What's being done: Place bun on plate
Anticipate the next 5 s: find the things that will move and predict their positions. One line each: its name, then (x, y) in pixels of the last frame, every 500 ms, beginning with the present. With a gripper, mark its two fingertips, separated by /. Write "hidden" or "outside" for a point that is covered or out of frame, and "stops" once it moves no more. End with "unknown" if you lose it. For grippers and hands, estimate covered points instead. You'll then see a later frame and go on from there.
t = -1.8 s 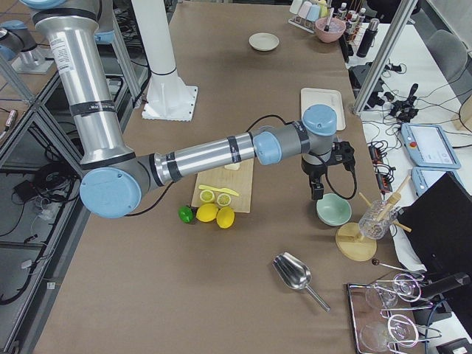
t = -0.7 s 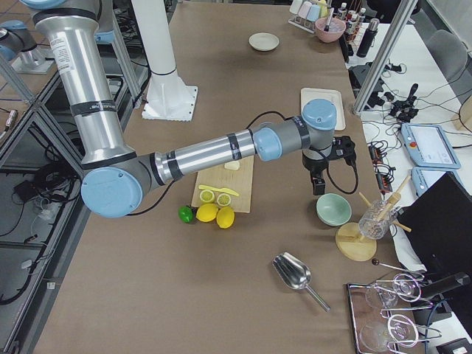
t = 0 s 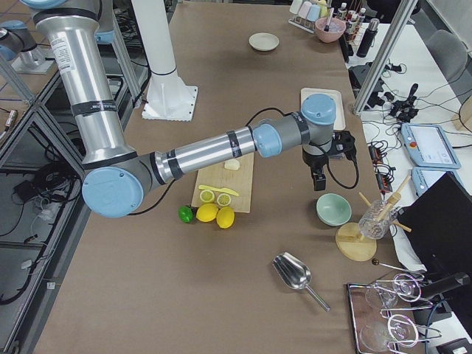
round cream plate: (264, 42) (264, 42) (264, 42) (264, 42) (264, 42) (264, 42) (265, 42) (270, 40) (273, 43) (275, 56) (273, 69)
robot's left gripper: outside (283, 0)/(281, 6) (278, 16)/(275, 22) (275, 24)/(271, 30) (272, 30)/(269, 35) (271, 32)/(268, 36) (269, 36)/(267, 37) (271, 34)/(270, 35) (278, 28)/(278, 28) (281, 37)/(281, 37) (272, 64)/(271, 65)
robot's right gripper: (311, 166)/(317, 188) (312, 157)/(319, 178) (313, 155)/(320, 177) (316, 153)/(324, 174) (316, 150)/(324, 171) (316, 149)/(324, 170) (317, 148)/(325, 169) (317, 148)/(326, 168) (316, 143)/(325, 163) (315, 140)/(323, 160) (313, 140)/(321, 159)

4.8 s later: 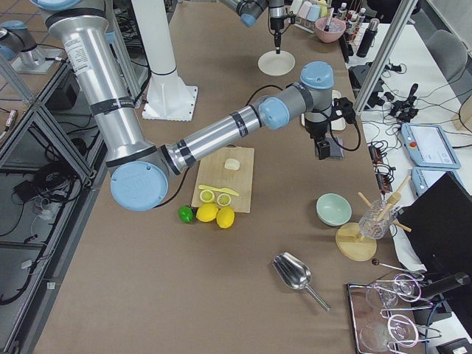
round cream plate: (277, 63) (268, 79) (259, 94) (255, 102) stops
robot's left gripper: (276, 54)/(276, 54) (262, 79)/(262, 79) (255, 85)/(254, 87) (269, 69)/(267, 73) (288, 46)/(286, 51) (297, 37)/(295, 44) (304, 27)/(300, 34) (302, 27)/(298, 35) (303, 26)/(299, 34) (297, 22)/(293, 30) (298, 22)/(294, 30)
robot's right gripper: (313, 139)/(322, 158) (312, 144)/(319, 163) (308, 149)/(316, 169) (308, 146)/(316, 166) (294, 133)/(303, 152) (274, 143)/(282, 161) (264, 150)/(269, 167) (250, 146)/(253, 162) (236, 152)/(238, 168) (234, 155)/(235, 170) (235, 157)/(236, 169)

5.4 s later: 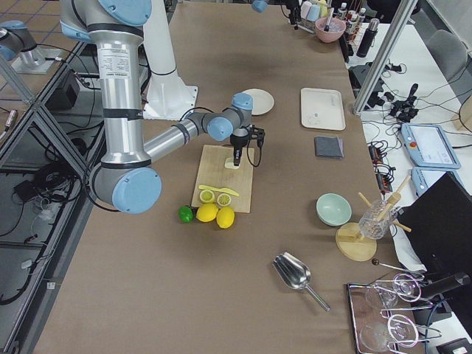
pale steamed bun: (232, 164) (243, 146) (255, 129) (261, 114) (262, 103) (260, 102) (260, 105) (260, 105) (260, 105) hidden hidden
robot's left gripper: (297, 21)/(294, 29) (297, 20)/(295, 28) (297, 21)/(294, 28) (296, 26)/(292, 34) (295, 29)/(291, 37) (296, 27)/(293, 35) (297, 26)/(294, 34) (298, 23)/(295, 31) (300, 10)/(299, 17) outside/(301, 3) outside
robot's right gripper: (237, 160)/(236, 166) (244, 156)/(244, 157) (258, 135)/(258, 136) (267, 111)/(267, 112) (264, 100)/(265, 101) (262, 100)/(262, 101) (262, 94)/(263, 99) (261, 84)/(262, 97) (278, 96)/(279, 110) (296, 116)/(300, 132) (302, 139)/(310, 156)

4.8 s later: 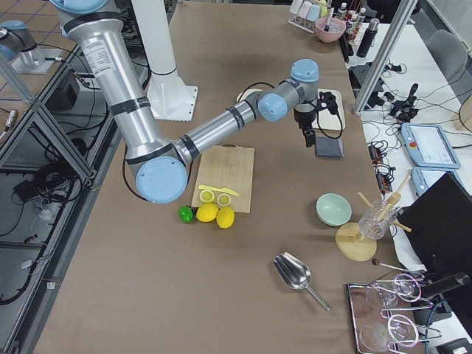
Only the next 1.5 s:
robot's right gripper: (302, 129)/(308, 146) (301, 155)/(309, 174) (306, 178)/(312, 199) (312, 184)/(318, 205)

